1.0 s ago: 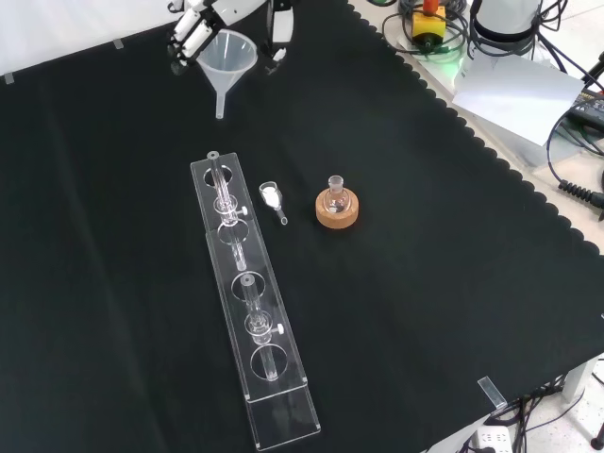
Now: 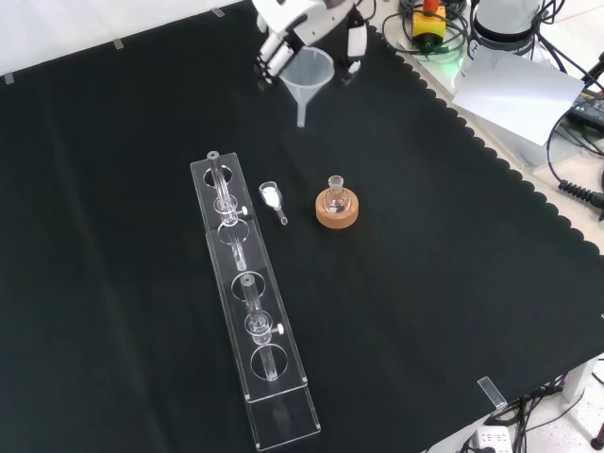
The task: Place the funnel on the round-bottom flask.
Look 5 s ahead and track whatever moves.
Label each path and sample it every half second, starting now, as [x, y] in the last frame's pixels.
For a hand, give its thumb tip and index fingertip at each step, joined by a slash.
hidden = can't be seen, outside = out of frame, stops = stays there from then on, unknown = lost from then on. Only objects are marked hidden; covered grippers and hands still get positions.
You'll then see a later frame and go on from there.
translucent plastic funnel: [305, 77] [324, 107] [330, 121] [332, 132] [331, 138] [331, 140] [330, 141] [330, 145] [333, 146] [334, 146] [336, 152]
white robot hand: [342, 78]/[268, 85] [358, 106]/[291, 115] [361, 122]/[298, 132] [362, 132]/[301, 143] [362, 138]/[300, 149] [360, 140]/[300, 151] [359, 142]/[299, 153] [359, 145]/[299, 158] [362, 145]/[303, 159] [363, 144]/[305, 160] [365, 150]/[307, 164]

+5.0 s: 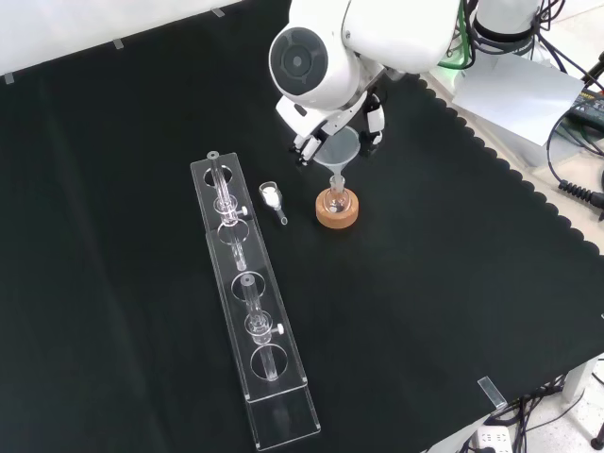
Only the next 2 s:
translucent plastic funnel: [336, 152] [330, 163] stops
white robot hand: [365, 150]/[307, 164] [367, 154]/[296, 167] [371, 150]/[292, 156] [366, 132]/[285, 135] [360, 114]/[279, 114]

